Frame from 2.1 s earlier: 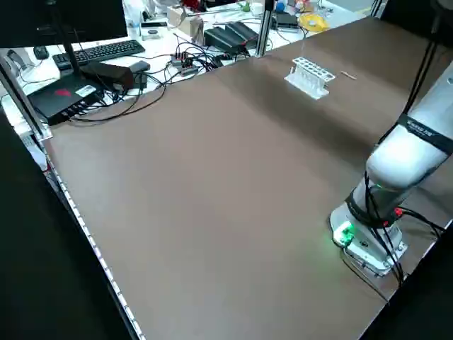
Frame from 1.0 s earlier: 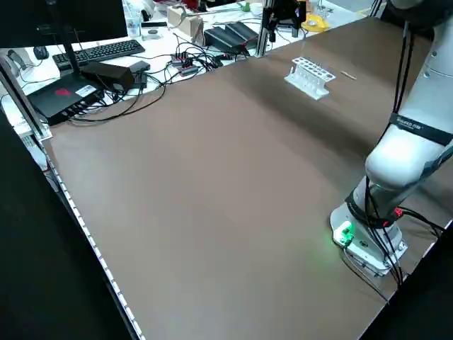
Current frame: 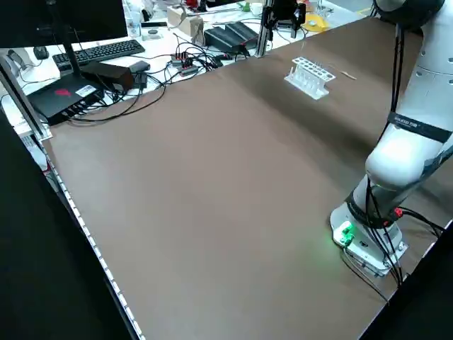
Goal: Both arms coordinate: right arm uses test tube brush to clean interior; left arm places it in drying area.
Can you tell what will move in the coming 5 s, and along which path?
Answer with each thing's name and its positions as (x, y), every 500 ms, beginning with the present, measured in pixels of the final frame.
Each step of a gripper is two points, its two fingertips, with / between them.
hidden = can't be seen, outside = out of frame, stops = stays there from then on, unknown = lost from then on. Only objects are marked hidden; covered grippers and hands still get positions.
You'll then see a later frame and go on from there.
test tube brush: (340, 71) (340, 71) (340, 71) (340, 71) (340, 71) (340, 71) (340, 71) (340, 71) (341, 71) (342, 69) (344, 60)
left gripper: (270, 40)/(294, 38) (267, 37)/(291, 35) (265, 35)/(289, 32) (266, 34)/(289, 32) (265, 31)/(289, 29) (262, 24)/(285, 22) (259, 19)/(282, 17) (257, 19)/(280, 16) (255, 19)/(278, 15) stops
right gripper: outside outside outside outside (336, 51)/(340, 47) (333, 61)/(336, 57) (331, 68)/(334, 65) (332, 69)/(335, 66) (333, 70)/(335, 67) (334, 67)/(336, 65) (337, 59)/(339, 57)

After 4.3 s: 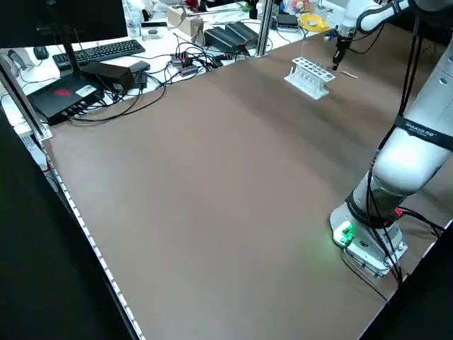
test tube brush: (341, 72) (343, 63) (345, 54) (346, 45) (341, 35) (335, 25) (327, 18) (320, 16) (315, 21) (311, 24) (311, 25)
right gripper: (333, 70)/(335, 68) (336, 62)/(338, 59) (338, 53)/(341, 51) (340, 44)/(342, 42) (337, 32)/(339, 31) (333, 19)/(336, 17) (328, 7)/(330, 6) (322, 4)/(324, 3) (317, 9)/(319, 7) (314, 13)/(316, 11) (314, 15)/(315, 12)

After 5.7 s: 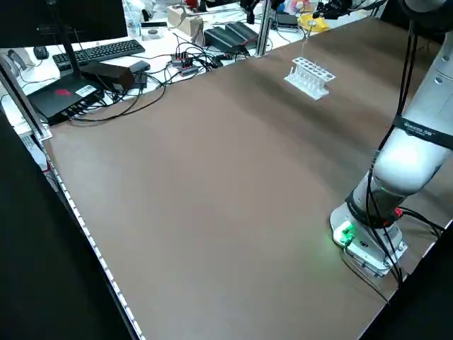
test tube brush: (311, 27) (311, 27) (311, 26) (311, 24) (311, 24) (311, 25) (311, 26) (311, 26) (310, 29) (309, 35) (307, 40)
right gripper: (313, 17)/(314, 14) (313, 17)/(314, 14) (313, 16)/(314, 13) (313, 14)/(314, 11) (313, 14)/(314, 11) (313, 14)/(314, 12) (313, 15)/(314, 12) (313, 16)/(314, 13) (312, 19)/(314, 16) (311, 24)/(312, 22) (310, 30)/(311, 27)

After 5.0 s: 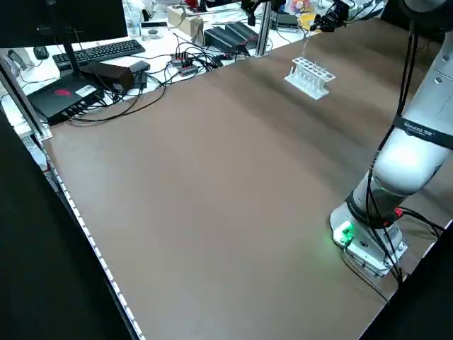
test tube brush: (307, 40) (307, 43) (306, 45) (309, 34) (312, 23) (318, 22) (327, 29) hidden hidden hidden hidden
left gripper: (251, 25)/(274, 21) (252, 25)/(274, 21) (252, 25)/(274, 21) (254, 25)/(276, 20) (256, 25)/(278, 20) (256, 31)/(279, 25) (256, 41)/(280, 34) (261, 48)/(283, 40) (269, 52)/(288, 45) (281, 54)/(300, 44) (291, 54)/(309, 44)
right gripper: (310, 30)/(311, 27) (309, 33)/(311, 30) (309, 36)/(310, 33) (312, 24)/(313, 21) (315, 11)/(317, 8) (321, 11)/(322, 9) (328, 20)/(330, 18) (332, 29)/(334, 27) (335, 40)/(337, 38) (334, 47)/(336, 45) (334, 55)/(336, 52)

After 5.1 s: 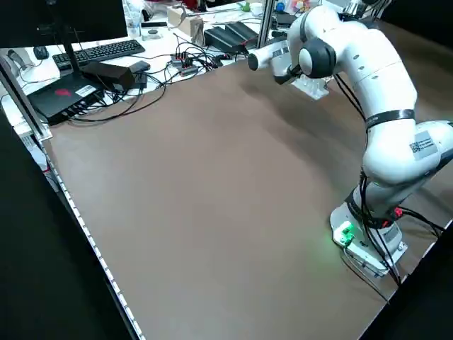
right gripper: (334, 57)/(336, 55) (332, 63)/(334, 61) (330, 69)/(333, 67) outside outside outside outside outside outside outside outside

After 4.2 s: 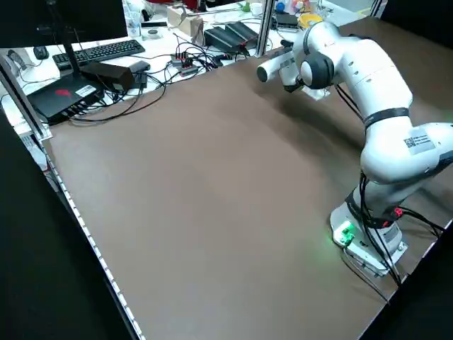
left gripper: (302, 51)/(305, 49) (301, 51)/(305, 49) (300, 51)/(304, 49) (301, 49)/(304, 47) (302, 42)/(306, 40) (305, 26)/(309, 24) (309, 15)/(312, 12) (311, 13)/(314, 11) (310, 21)/(314, 18) (309, 26)/(312, 24) (306, 29)/(310, 28)

